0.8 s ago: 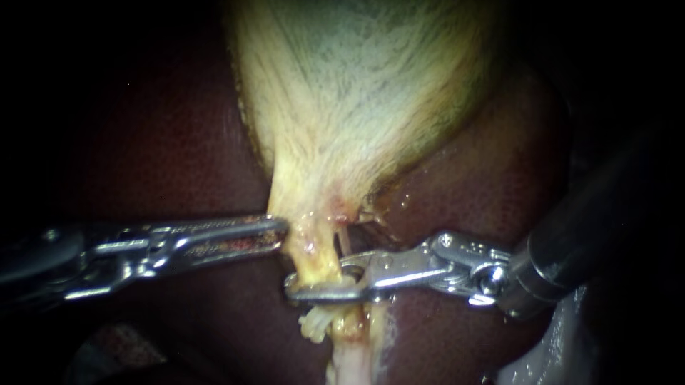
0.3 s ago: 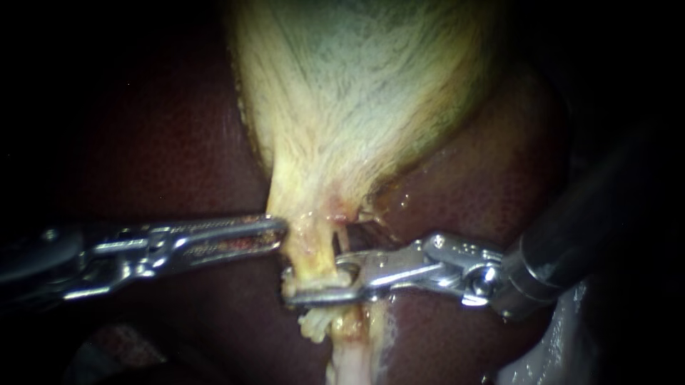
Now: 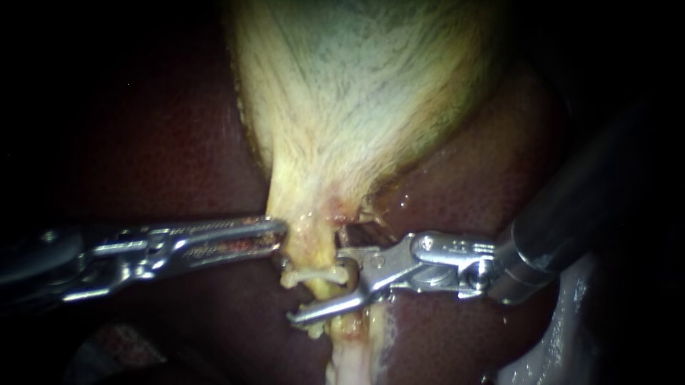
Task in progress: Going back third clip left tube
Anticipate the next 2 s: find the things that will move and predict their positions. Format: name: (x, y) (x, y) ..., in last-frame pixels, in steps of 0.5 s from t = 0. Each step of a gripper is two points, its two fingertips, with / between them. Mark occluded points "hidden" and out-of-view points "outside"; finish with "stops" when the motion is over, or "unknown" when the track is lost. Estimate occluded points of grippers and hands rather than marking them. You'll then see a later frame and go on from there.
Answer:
white surgical clip: (315, 276) (314, 275) (320, 273) (327, 271) (332, 269)
left gripper: (286, 226)/(281, 242) (284, 228)/(279, 243) (293, 226)/(288, 241) (302, 224)/(297, 239) (309, 222)/(304, 237)
right gripper: (285, 263)/(291, 321) (298, 246)/(301, 308) (338, 235)/(341, 299) (378, 225)/(382, 290) (410, 216)/(414, 282)

